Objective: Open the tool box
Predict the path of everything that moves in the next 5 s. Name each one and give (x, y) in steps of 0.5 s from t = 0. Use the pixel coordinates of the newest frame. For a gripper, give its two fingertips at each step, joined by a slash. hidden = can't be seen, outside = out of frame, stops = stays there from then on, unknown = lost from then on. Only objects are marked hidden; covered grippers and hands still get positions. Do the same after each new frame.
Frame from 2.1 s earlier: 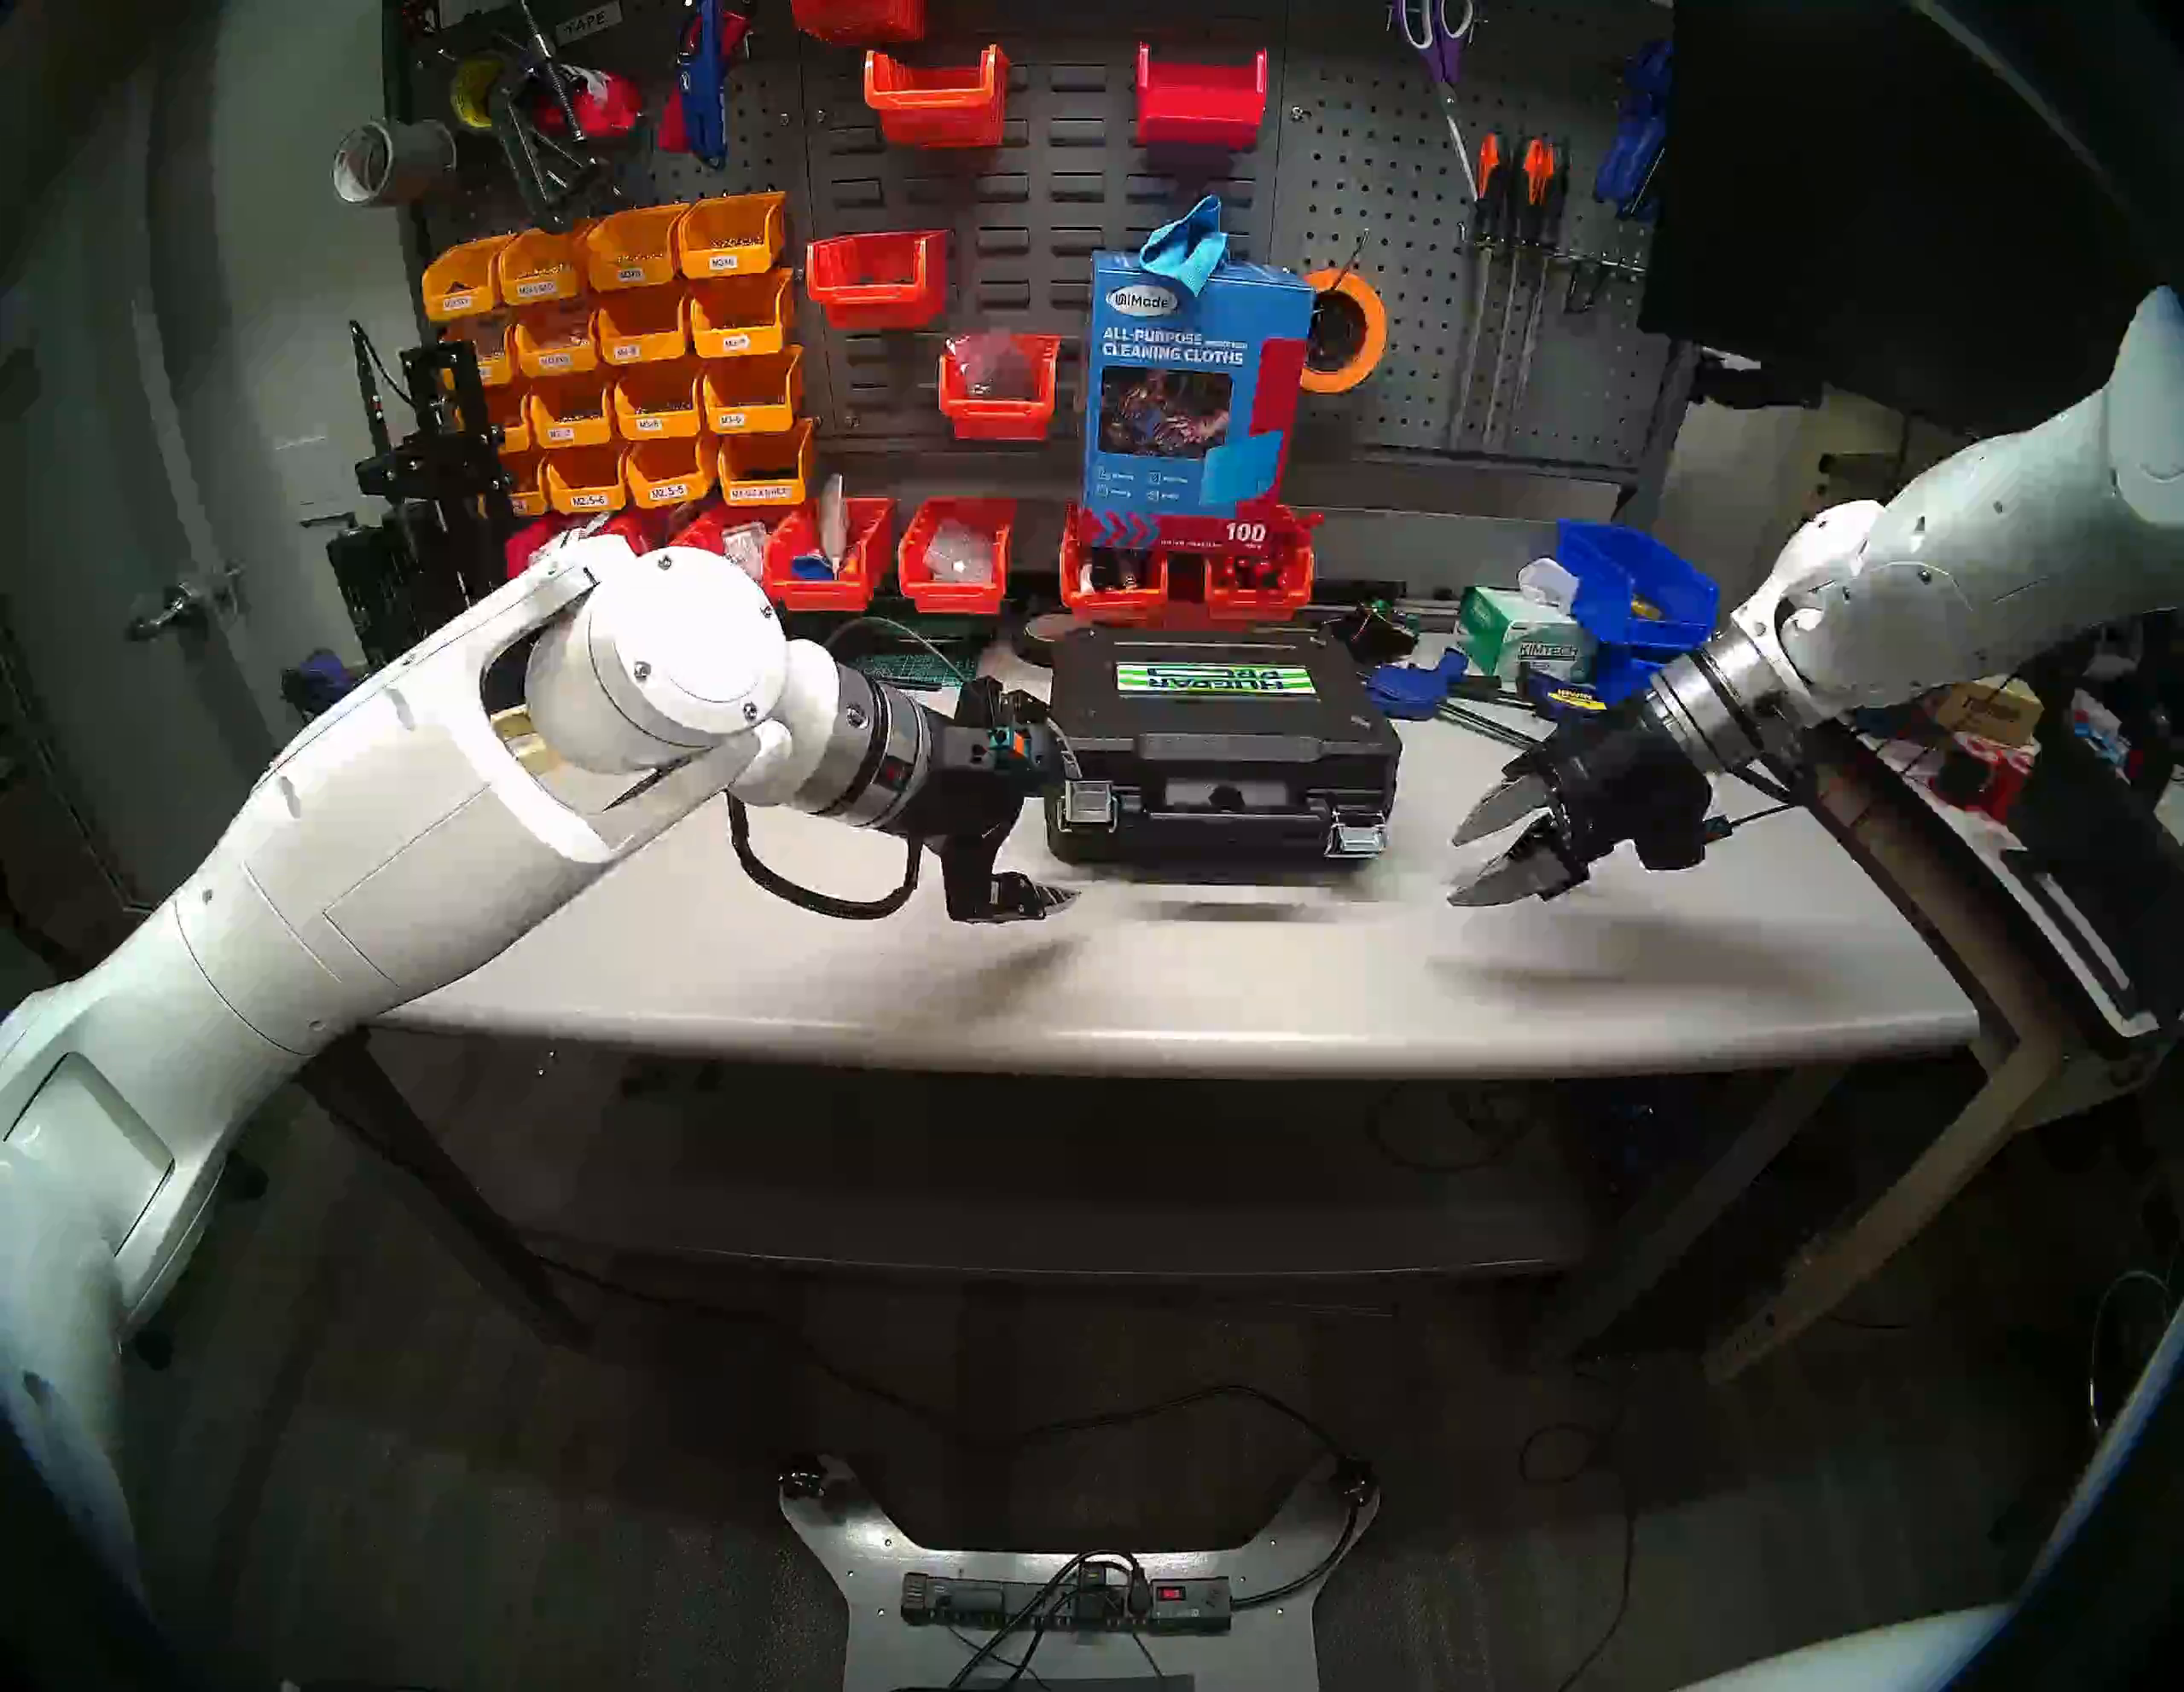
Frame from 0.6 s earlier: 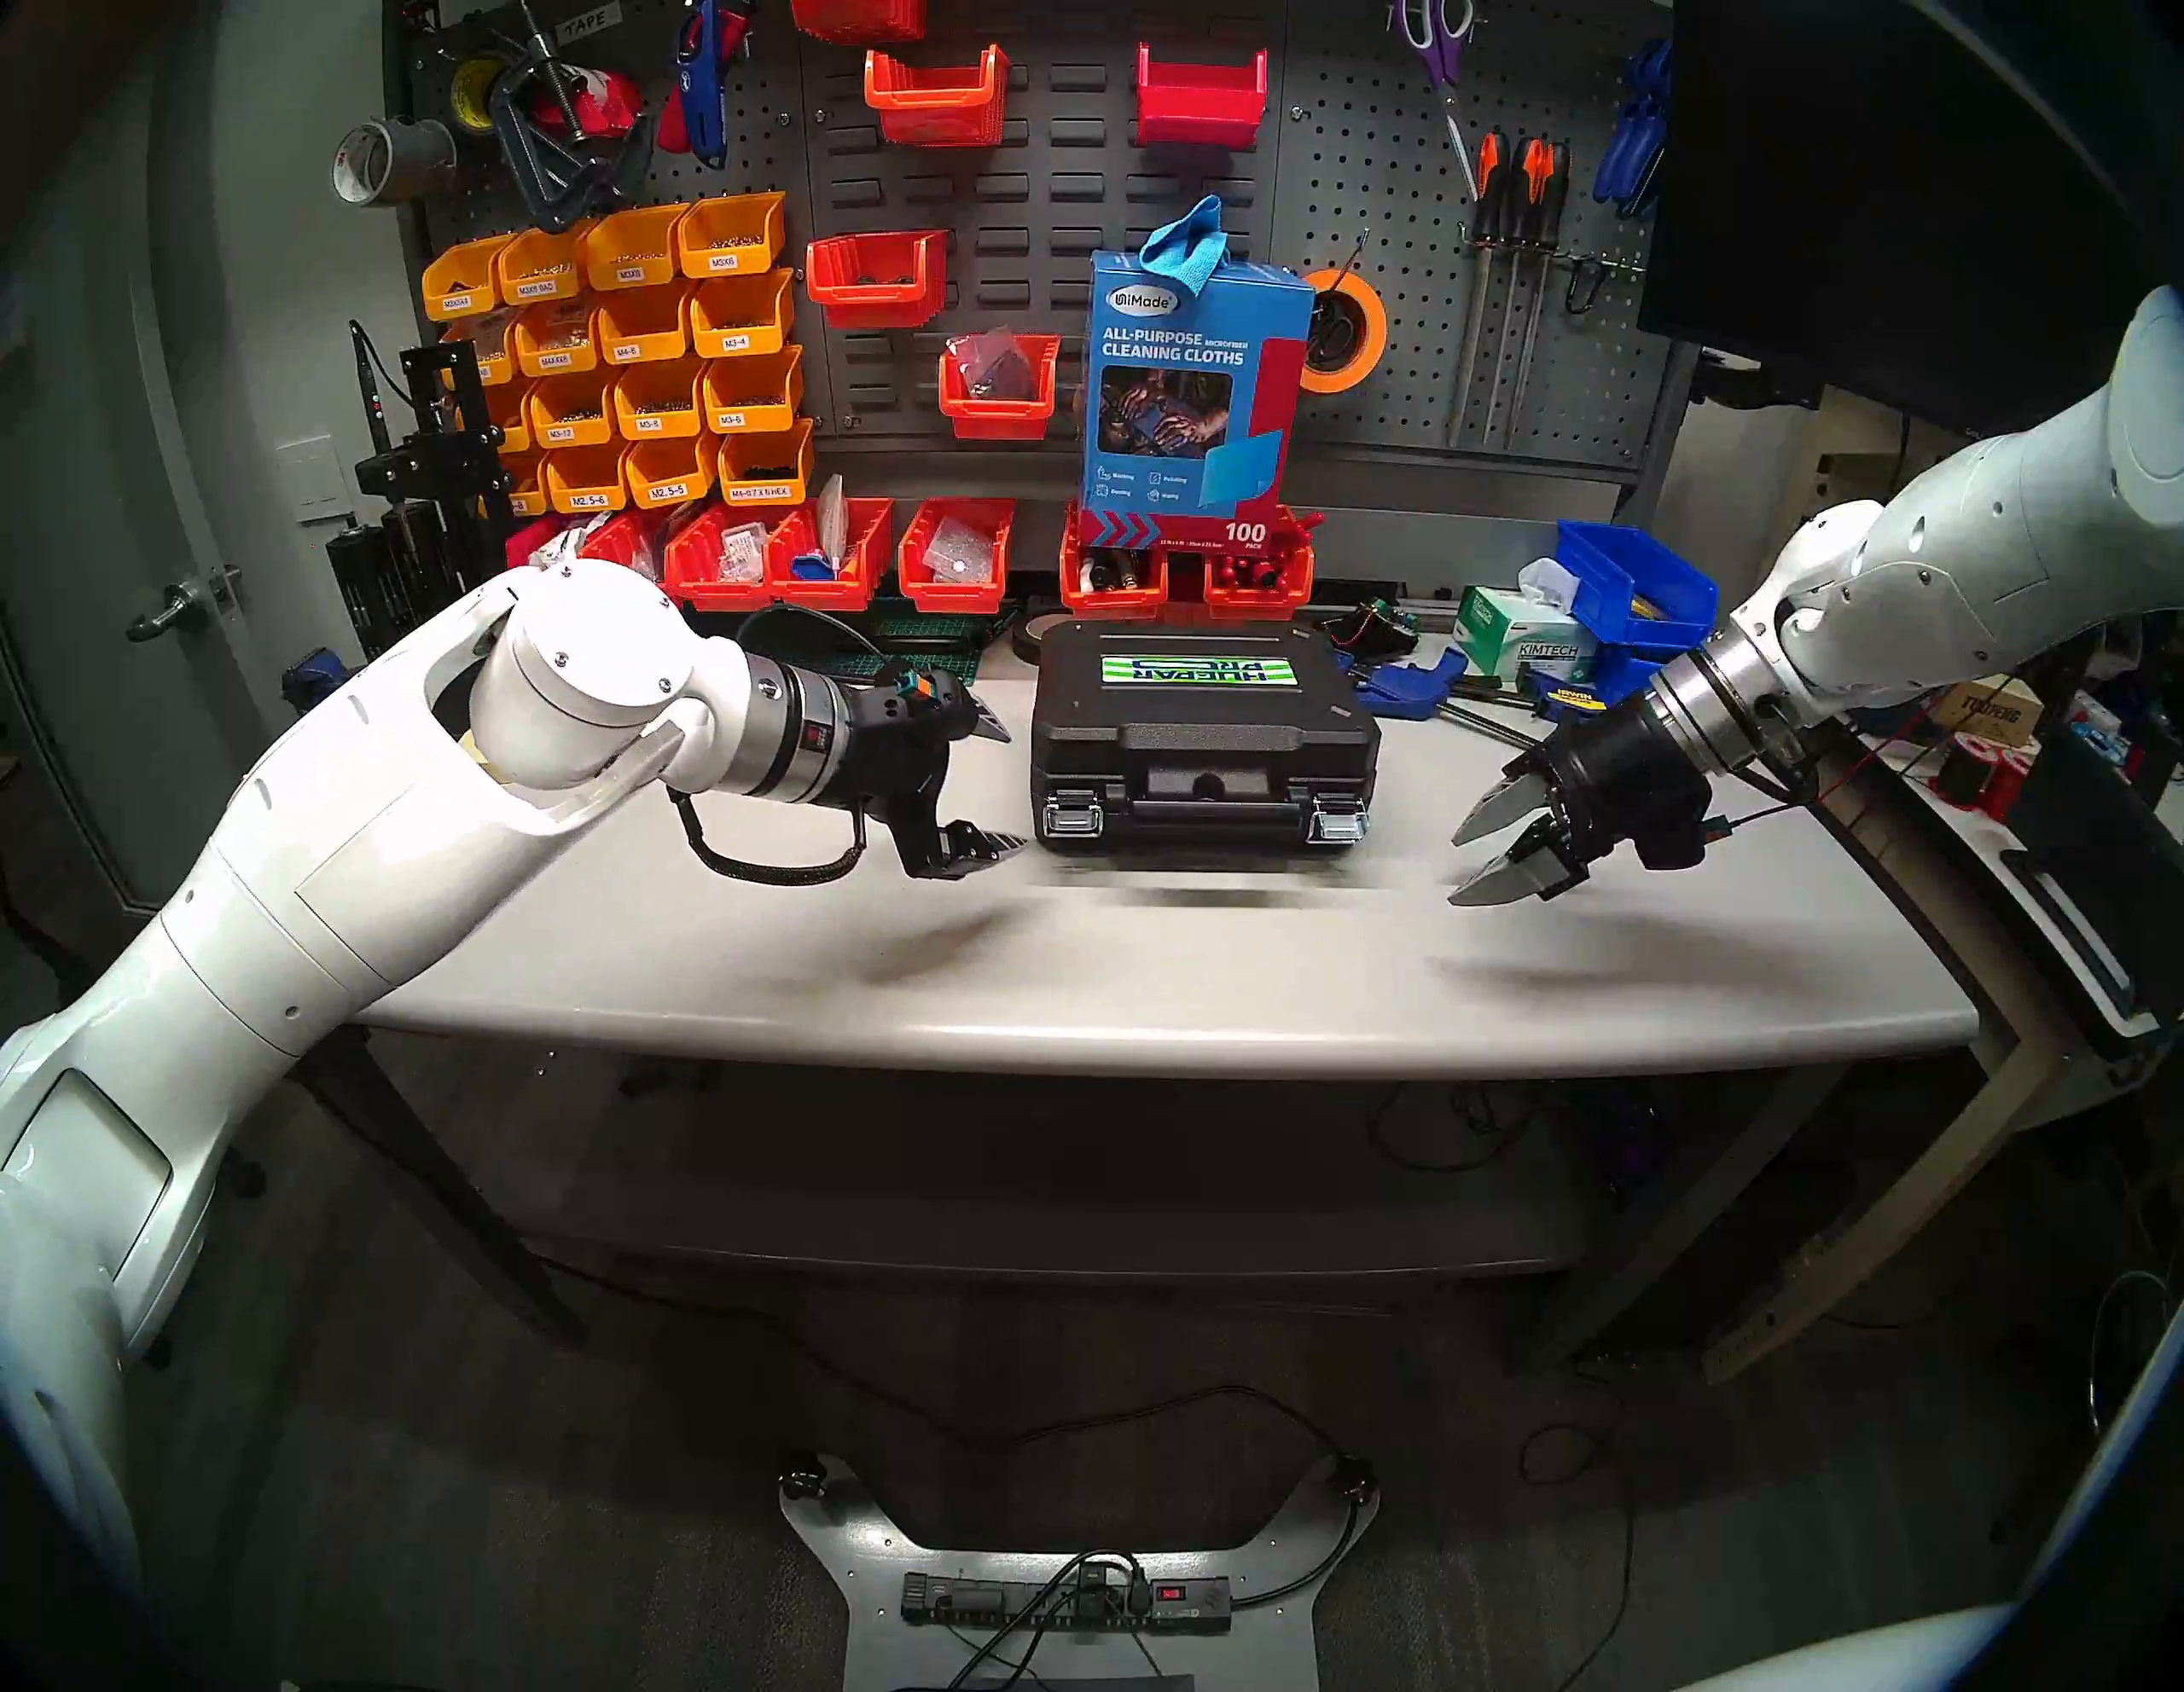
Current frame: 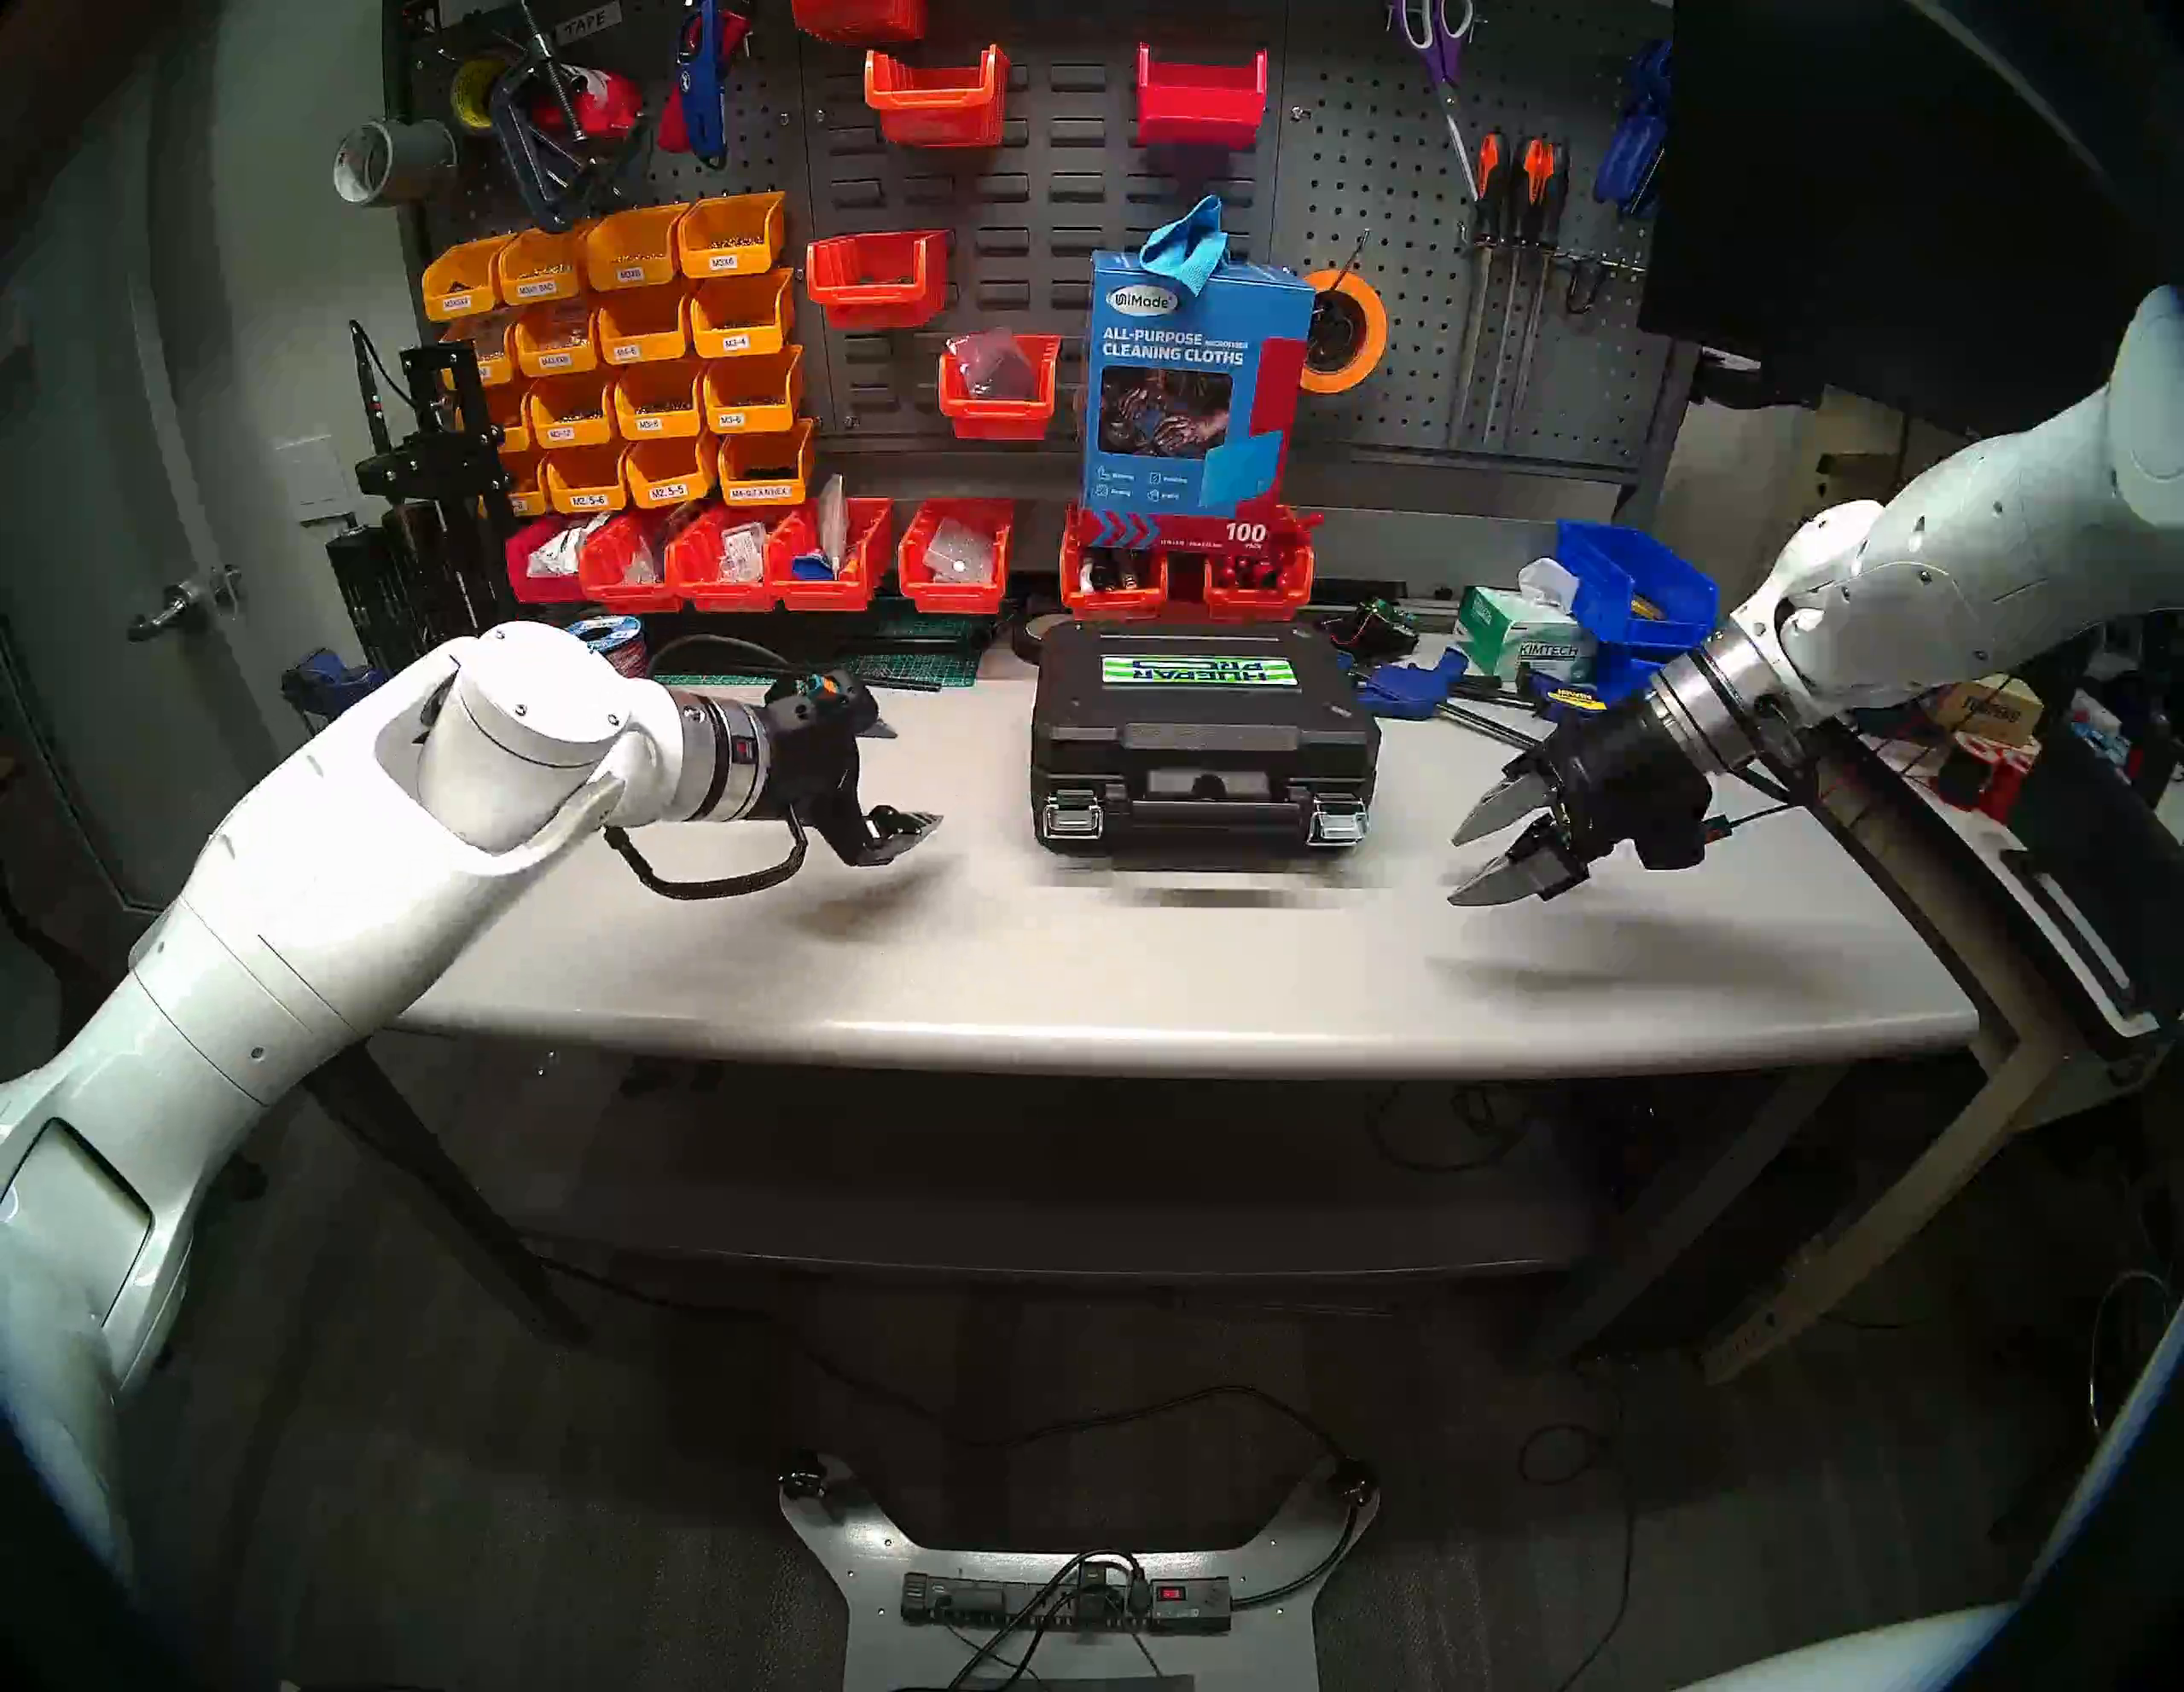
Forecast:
black plastic tool box: (1201, 737) (1201, 737) (1201, 737) (1201, 737) (1201, 737) (1201, 736) (1194, 731) (1177, 716) (1150, 685) (1106, 669) (1042, 661)
robot's left gripper: (857, 726)/(902, 810) (855, 709)/(906, 792) (959, 652)/(1004, 753) (1094, 699)/(1126, 815) (1145, 754)/(1175, 867) (1159, 748)/(1194, 855) (1183, 785)/(1189, 803) (1183, 663)/(1190, 682) (1093, 491)/(1103, 505) (1036, 435)/(1049, 442) (961, 415)/(964, 416)

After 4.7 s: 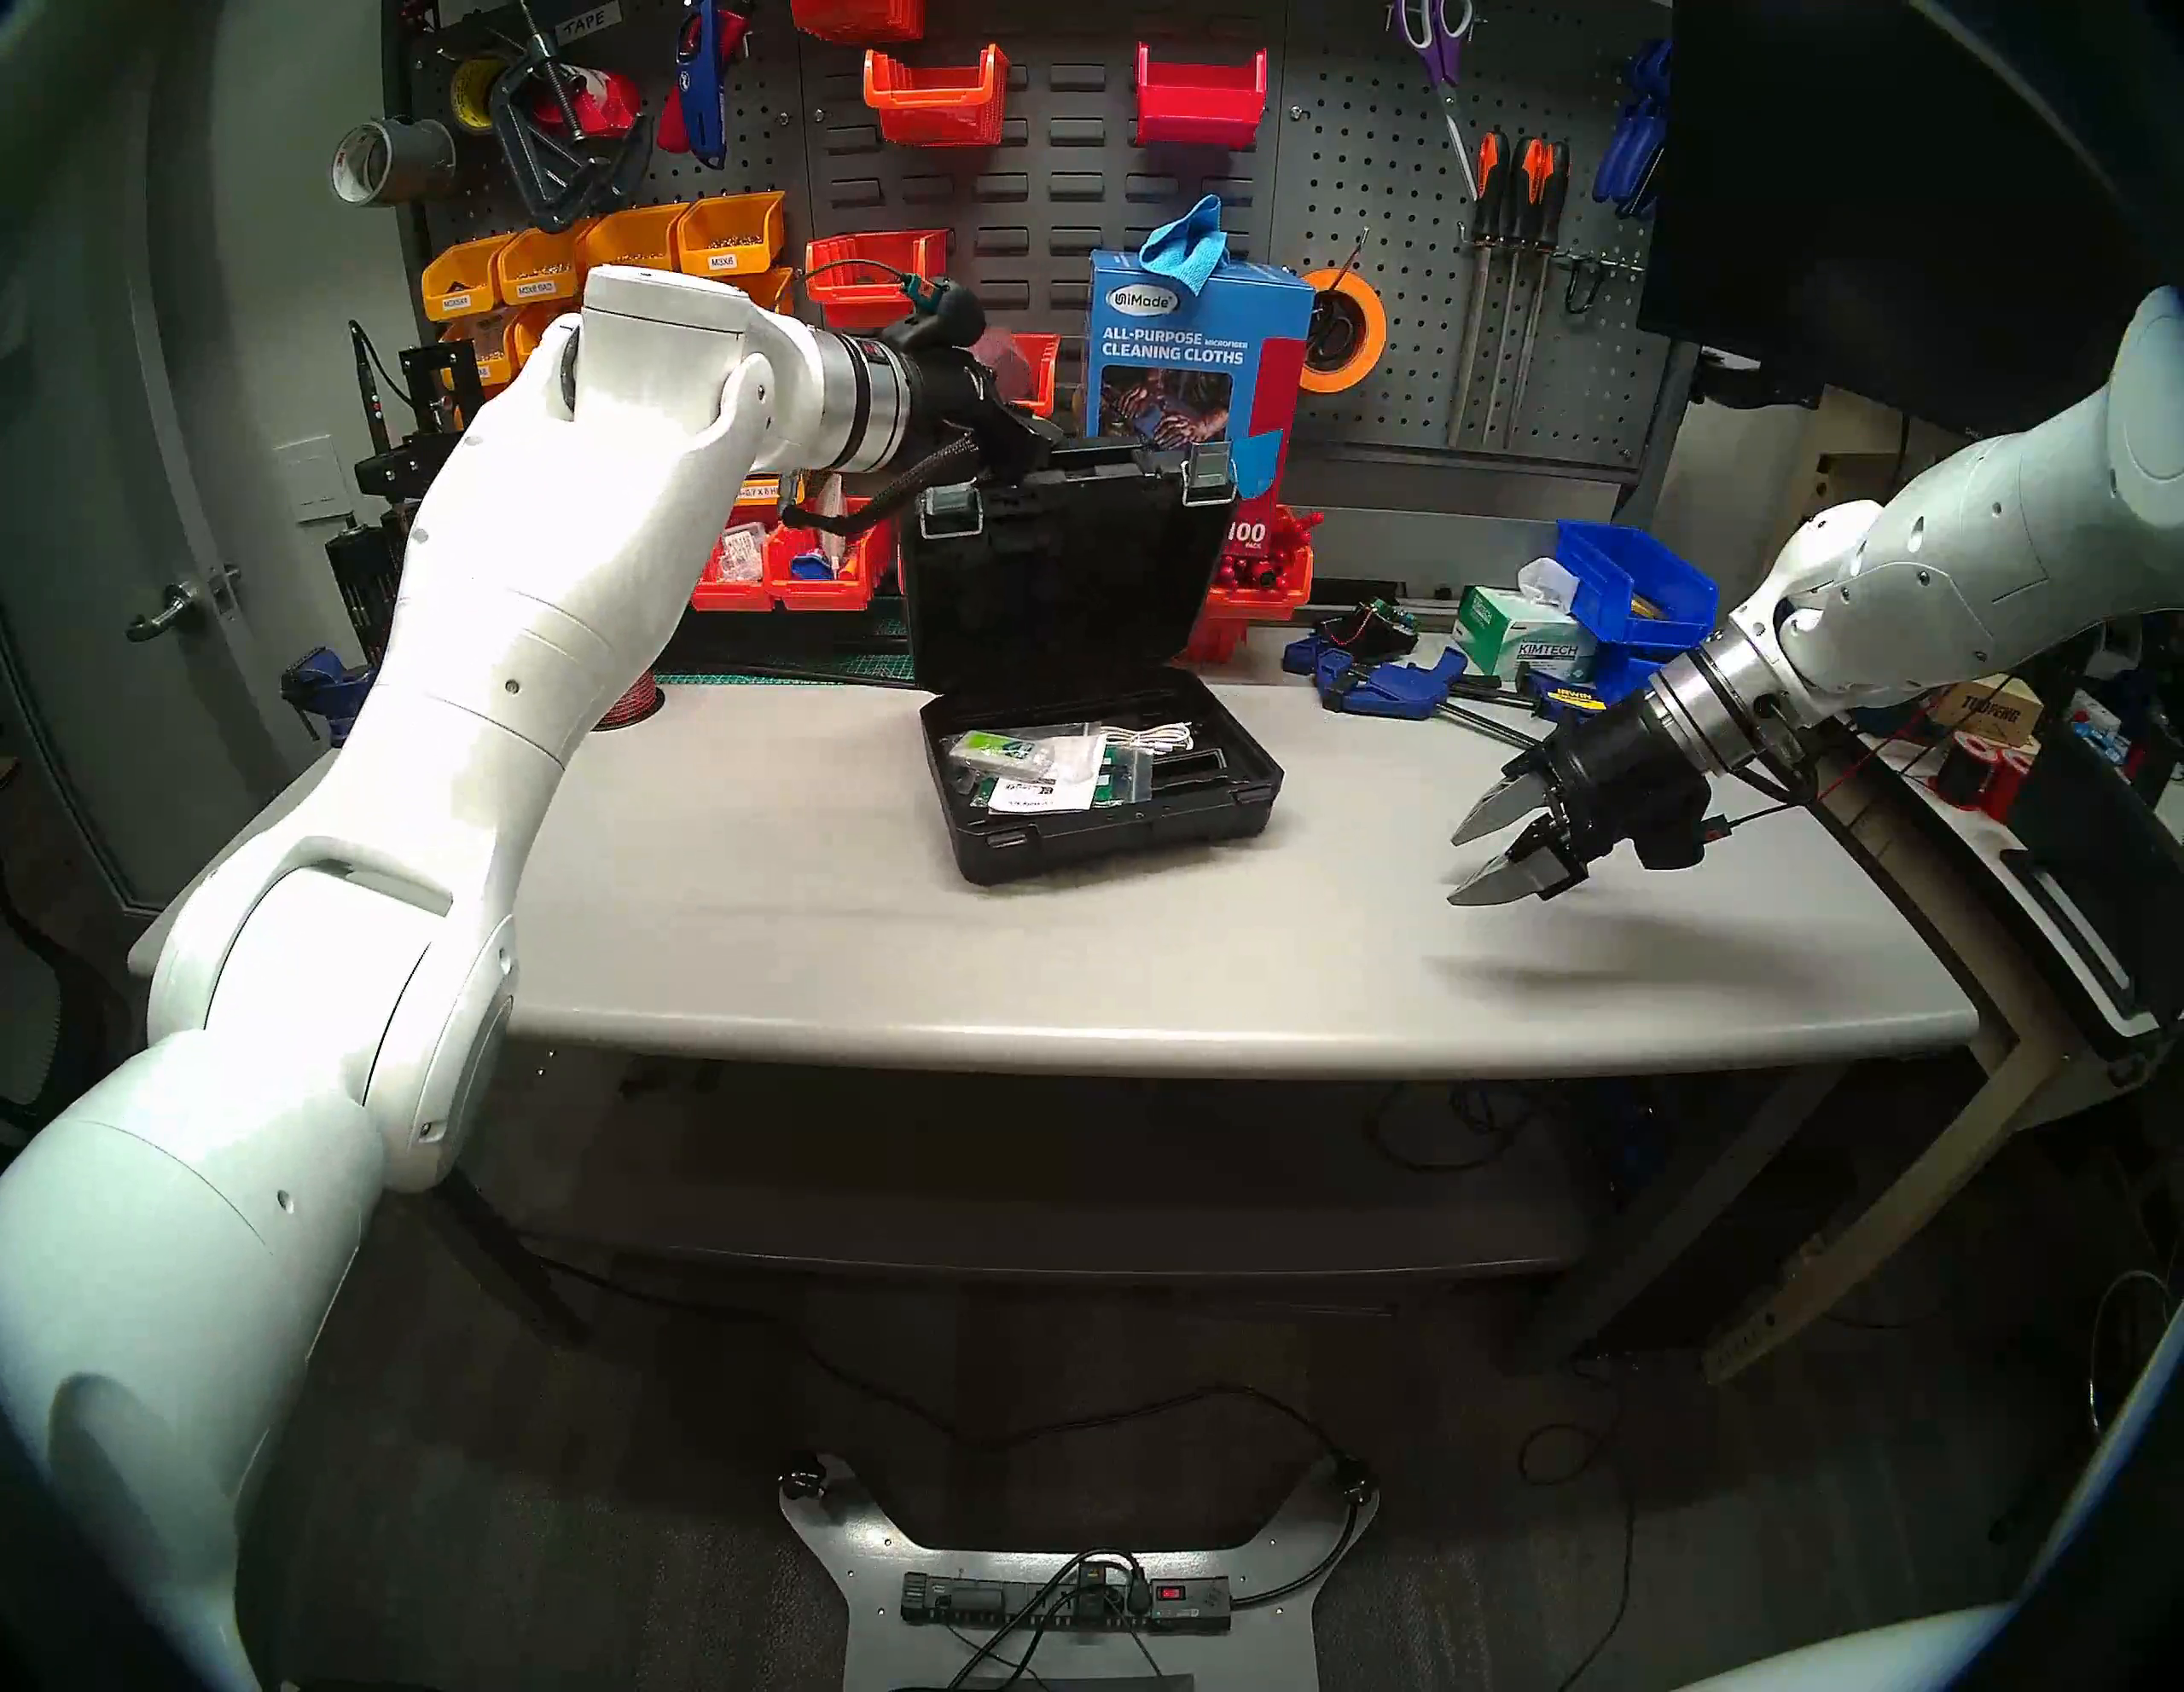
black plastic tool box: (1085, 669) (1025, 669) (1013, 720) stops
robot's left gripper: (1006, 416)/(1017, 420) (929, 437)/(932, 437) (860, 607)/(864, 607) (916, 575)/(919, 576) (977, 507)/(979, 509) (1015, 598)/(1016, 601) (978, 668)/(977, 672) (946, 691)/(941, 729) (933, 694)/(931, 751) (943, 686)/(942, 734) (941, 656)/(941, 705)

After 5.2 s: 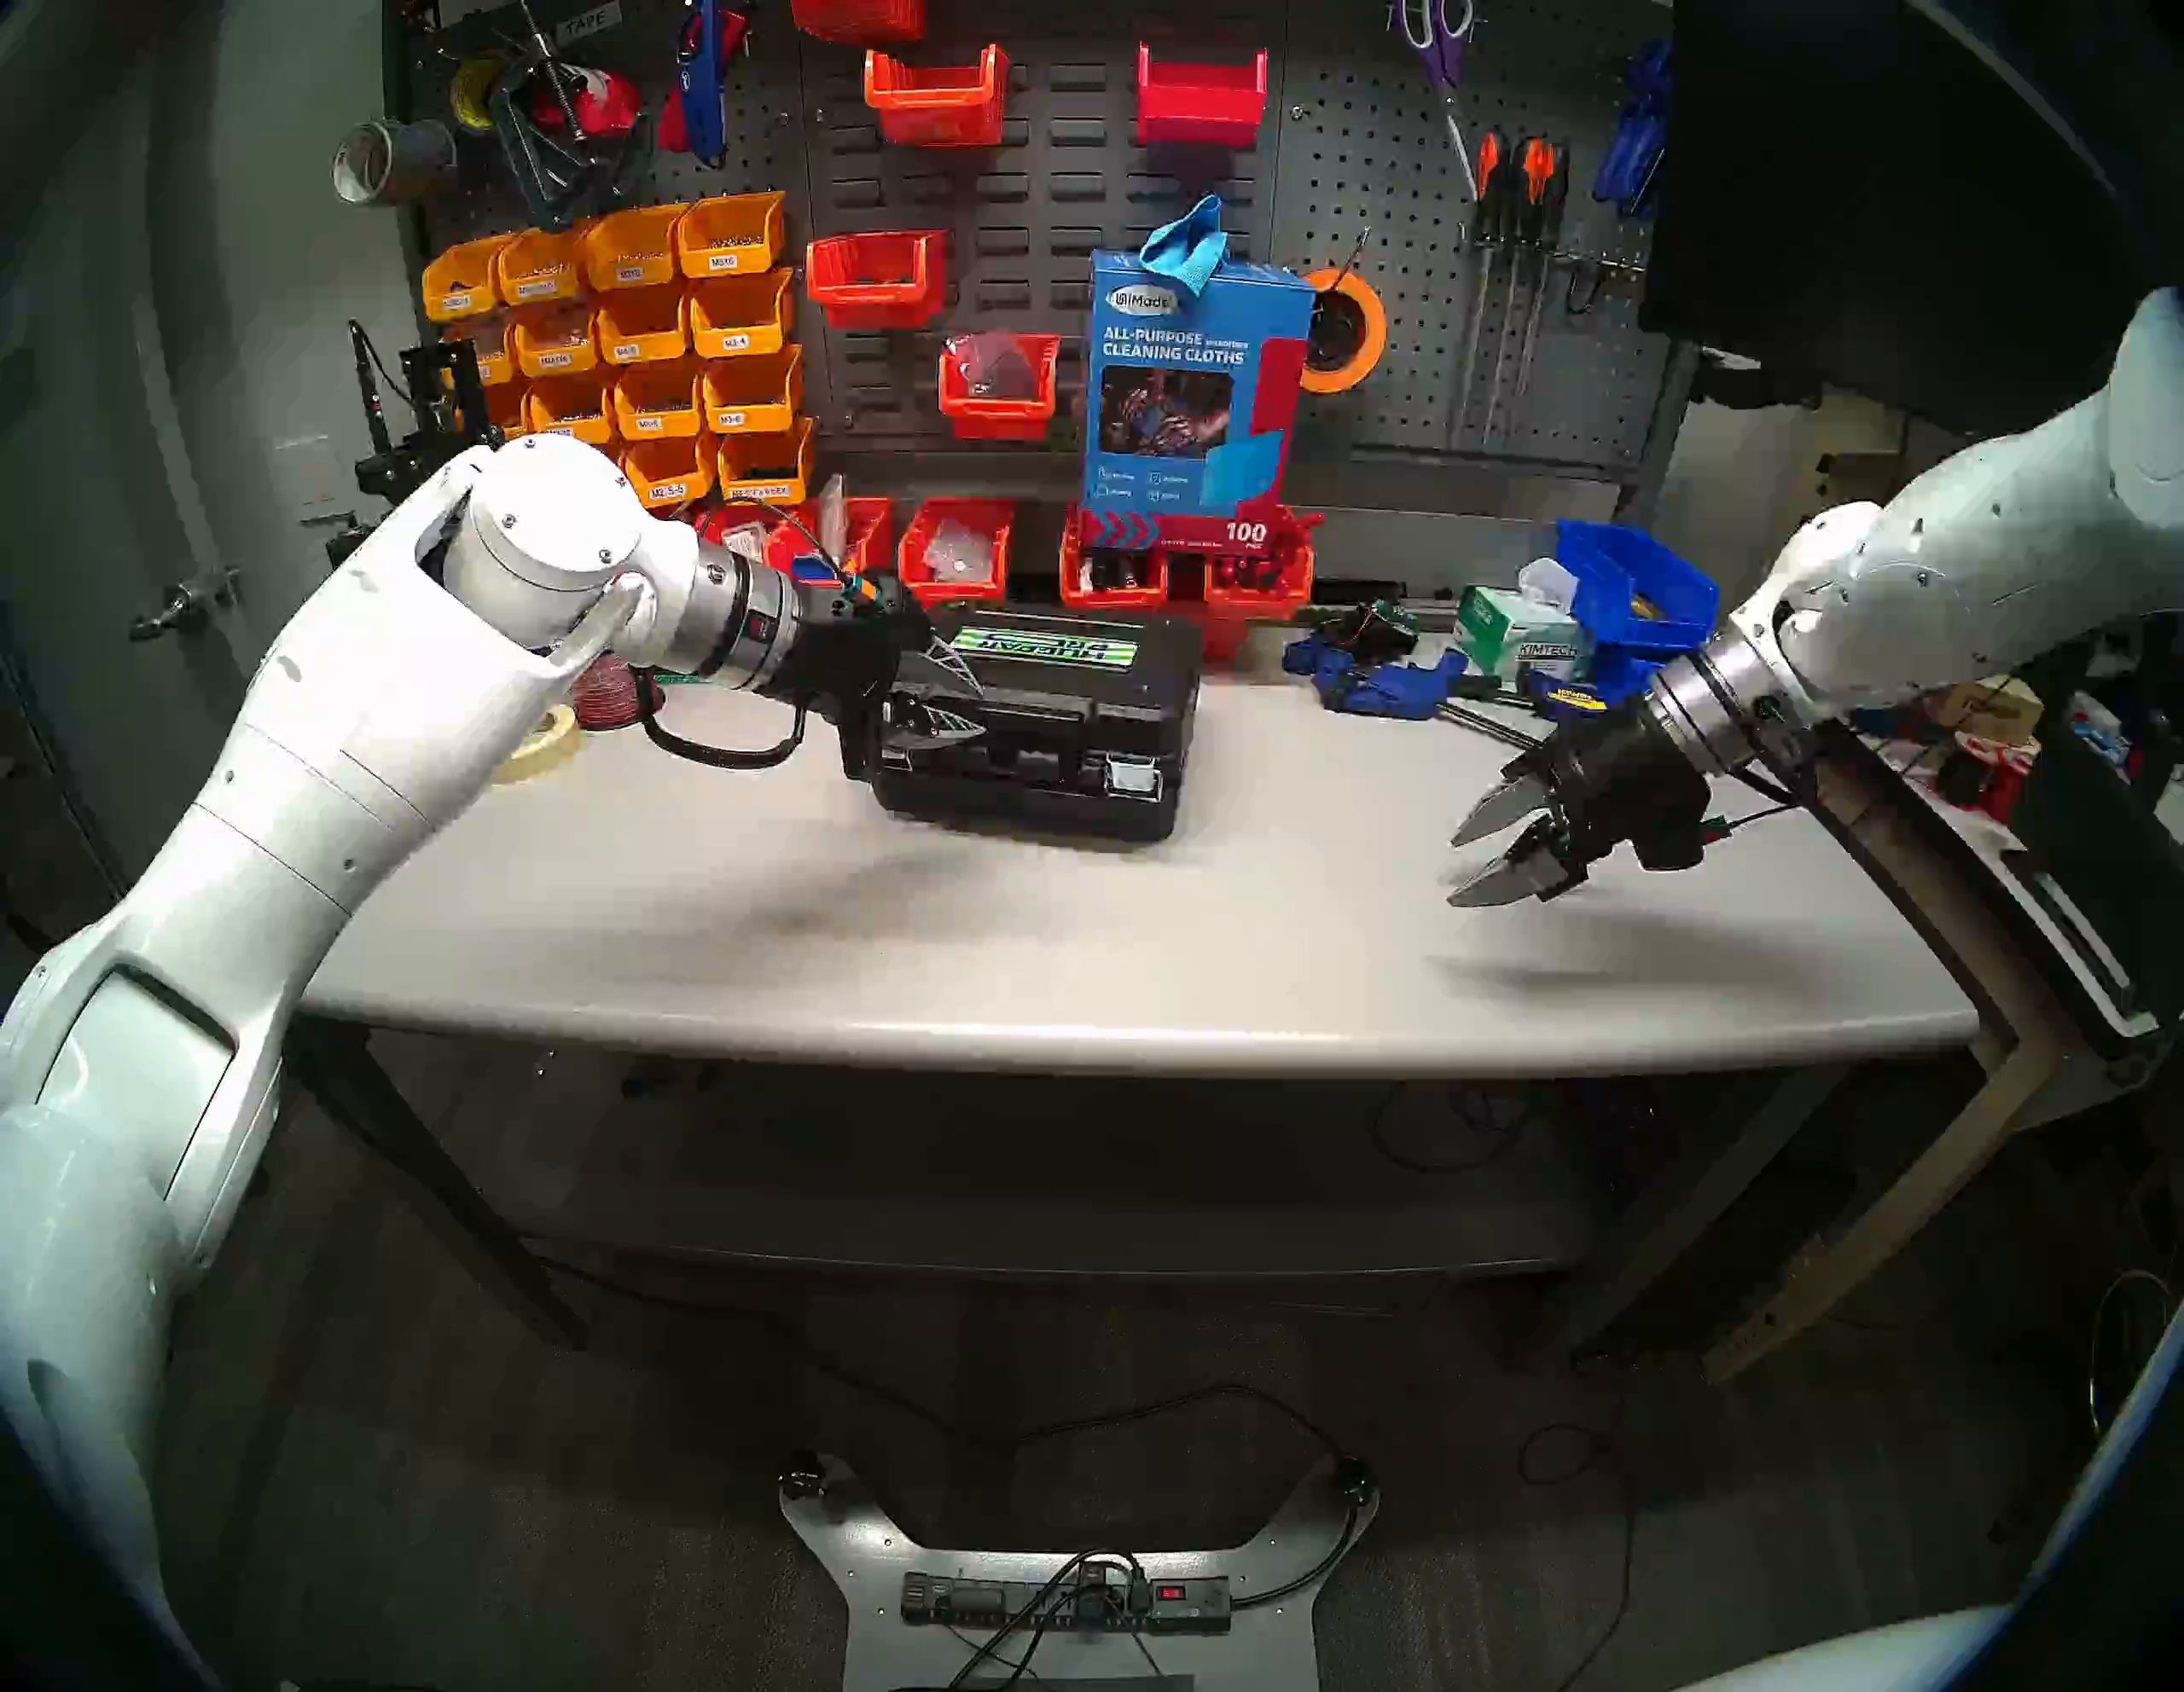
black plastic tool box: (1027, 720) (1027, 716) (1027, 716) (1034, 716) (1054, 720) (1044, 675) (1037, 664) (1034, 696) (1059, 746) (1067, 770) (1069, 786)
robot's left gripper: (942, 666)/(942, 714) (958, 692)/(957, 736) (974, 739)/(972, 767) (997, 716)/(997, 729) (1016, 601)/(1017, 613) (975, 449)/(980, 458) (949, 379)/(957, 385) (855, 428)/(863, 433) (807, 558)/(815, 562) (794, 665)/(801, 667) (797, 683)/(803, 685)

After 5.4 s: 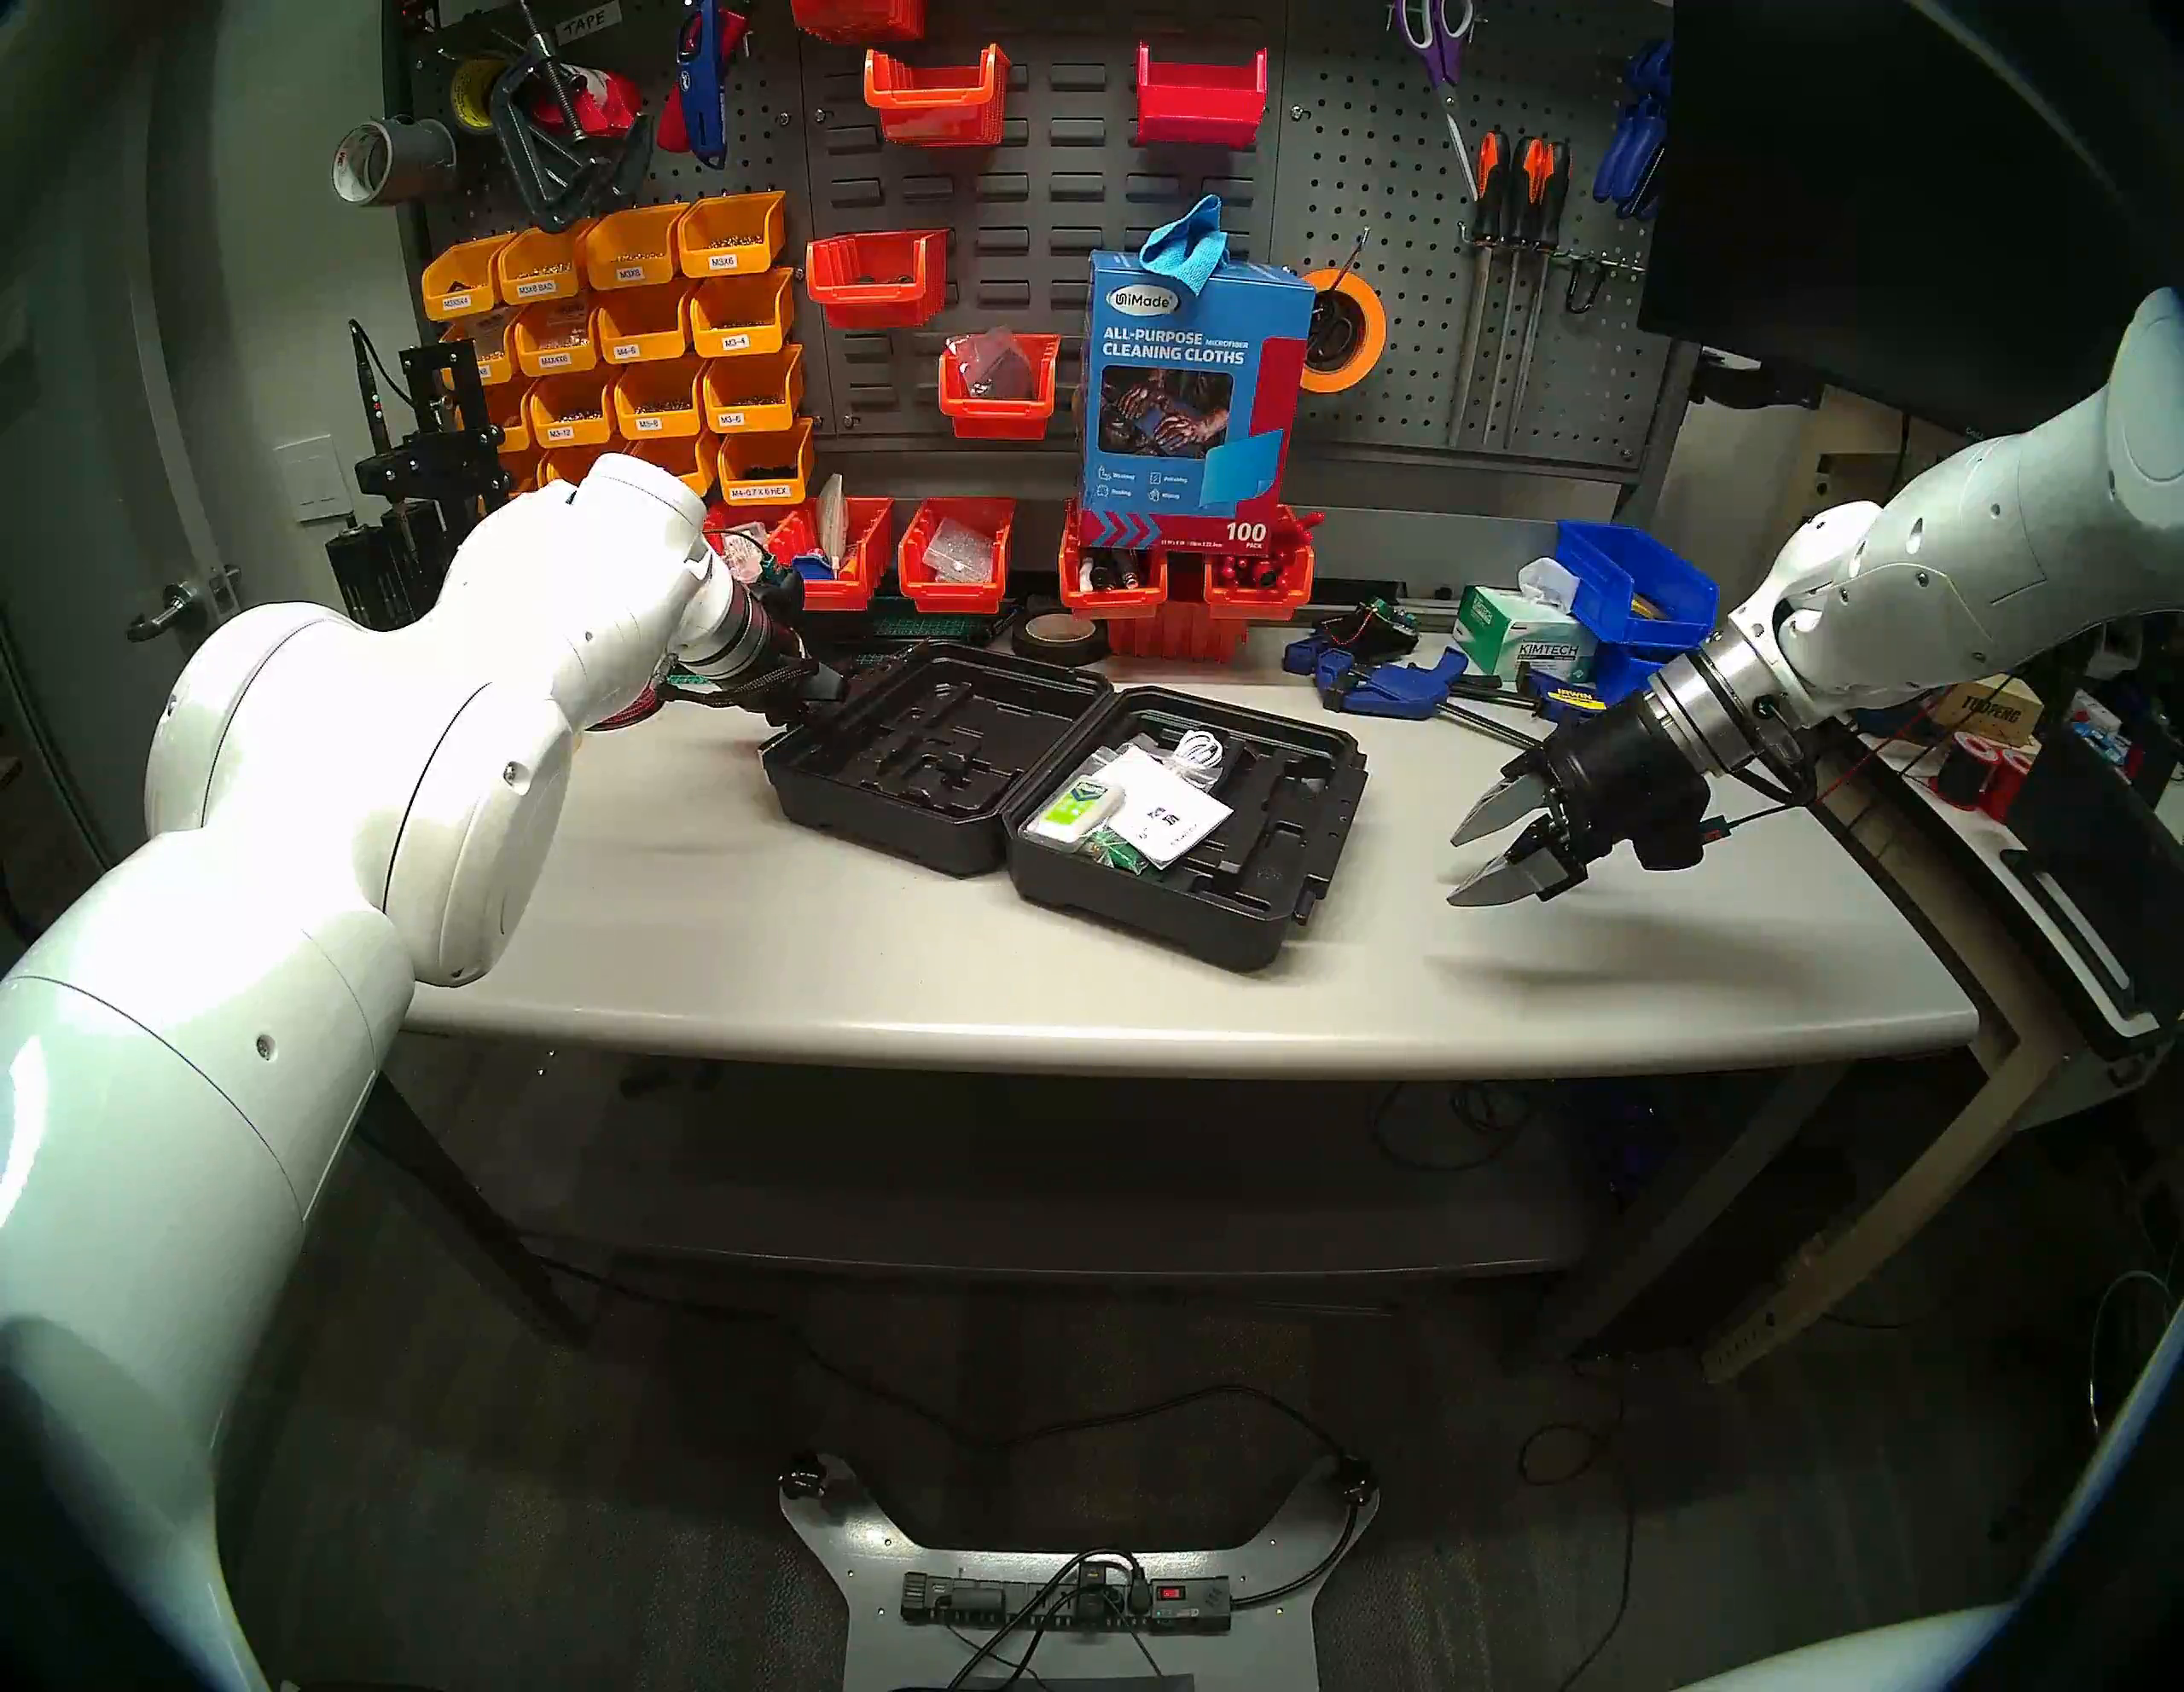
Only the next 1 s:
black plastic tool box: (1071, 798) (1123, 791) (1119, 785)

